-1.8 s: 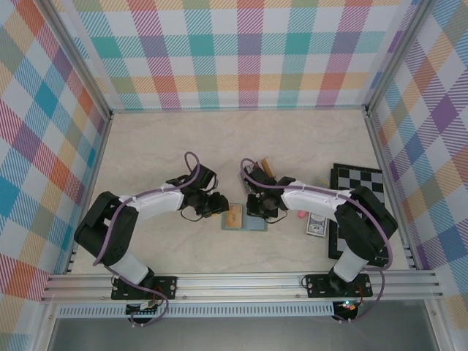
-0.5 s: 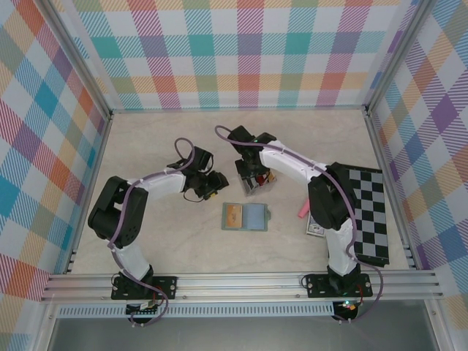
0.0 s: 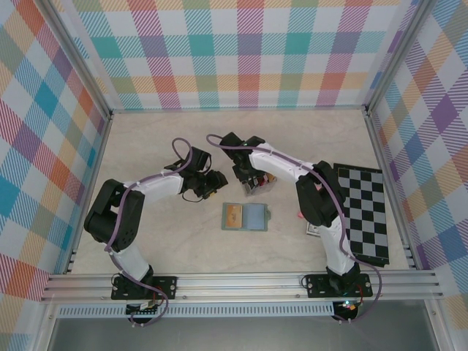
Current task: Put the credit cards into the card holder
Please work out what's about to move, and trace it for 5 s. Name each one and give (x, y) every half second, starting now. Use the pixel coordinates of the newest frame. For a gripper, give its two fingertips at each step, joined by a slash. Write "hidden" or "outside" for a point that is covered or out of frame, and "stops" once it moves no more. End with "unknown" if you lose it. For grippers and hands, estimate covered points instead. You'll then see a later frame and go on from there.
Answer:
black credit card: (250, 182) (252, 181) (254, 178) (250, 175) (246, 173) (243, 176) (240, 188) (240, 202) (241, 213) (246, 215) (251, 217)
robot's left gripper: (216, 191)/(224, 184) (216, 191)/(224, 185) (216, 192)/(225, 185) (227, 179)/(234, 169) (237, 173)/(241, 165) (239, 170)/(239, 169) (233, 191)/(233, 191) (234, 205)/(234, 205) (237, 210)/(237, 210) (241, 213)/(241, 213) (248, 214)/(249, 213)
robot's right gripper: (249, 177)/(257, 173) (253, 174)/(255, 173) (251, 169)/(252, 168) (261, 170)/(261, 170) (251, 172)/(251, 172) (250, 170)/(251, 171) (249, 195)/(255, 198) (256, 212)/(263, 214) (264, 216)/(268, 217) stops

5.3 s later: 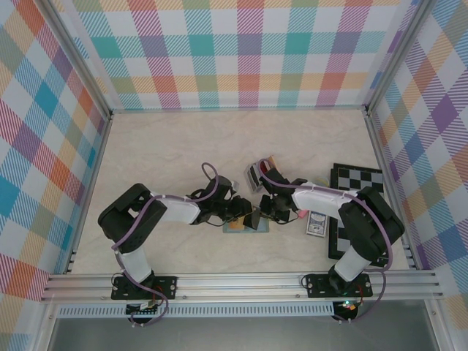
robot's left gripper: (249, 213)/(253, 211) (245, 212)/(247, 211) (243, 214)/(243, 214) (245, 213)/(245, 213) (248, 214)/(248, 214) (247, 215)/(250, 213) (248, 213)/(253, 210) (240, 184)/(249, 179) (243, 183)/(252, 177) stops
robot's right gripper: (263, 216)/(266, 217) (263, 216)/(267, 217) (263, 216)/(266, 217) (263, 216)/(266, 217) (263, 216)/(266, 217) (263, 214)/(269, 216) (269, 202)/(276, 205) (275, 163)/(287, 164) (273, 161)/(285, 160) (273, 165)/(285, 163) (275, 165)/(286, 162)

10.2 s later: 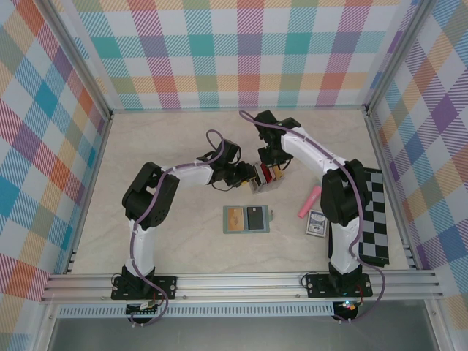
robot's right gripper: (272, 163)/(276, 162) (272, 162)/(285, 160) (267, 159)/(280, 161) (270, 160)/(283, 162) (267, 161)/(279, 163) (264, 163)/(276, 166) (265, 164)/(274, 167) (266, 163)/(274, 165) stops

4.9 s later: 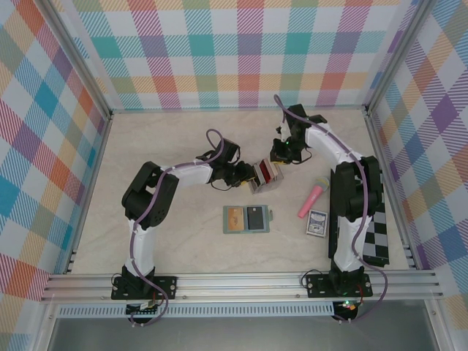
orange credit card: (275, 166) (279, 160) (271, 151) (275, 167) (266, 197) (264, 210) (266, 211) (268, 212) (264, 210) (258, 209) (247, 210)
robot's left gripper: (249, 181)/(254, 178) (249, 181)/(254, 178) (249, 181)/(254, 178) (246, 182)/(253, 178) (237, 184)/(246, 180) (219, 206)/(229, 202) (217, 212)/(227, 207) (220, 218)/(229, 214) (220, 218)/(228, 215) (220, 218)/(228, 215) (212, 214)/(222, 210)
robot's right gripper: (272, 162)/(274, 162) (278, 158)/(278, 158) (271, 150)/(271, 150) (274, 163)/(274, 163) (266, 194)/(267, 194) (264, 205)/(264, 205) (264, 205)/(264, 206) (267, 210)/(268, 210) (264, 209)/(264, 209) (258, 206)/(258, 206) (249, 206)/(249, 206)

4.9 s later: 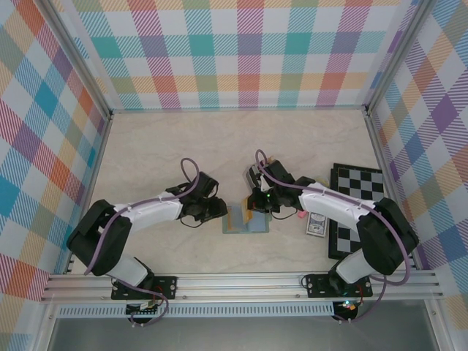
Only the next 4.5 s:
orange credit card: (247, 210) (248, 211) (246, 213) (244, 215) (244, 216) (241, 216) (236, 218) (235, 219) stops
robot's right gripper: (248, 207)/(248, 207) (251, 208)/(251, 208) (248, 211)/(248, 212) (245, 213)/(245, 213) (245, 213)/(245, 213) (243, 214)/(243, 214) (236, 216)/(237, 216) (234, 218)/(235, 219) (238, 221)/(241, 222) (237, 222)/(239, 223)

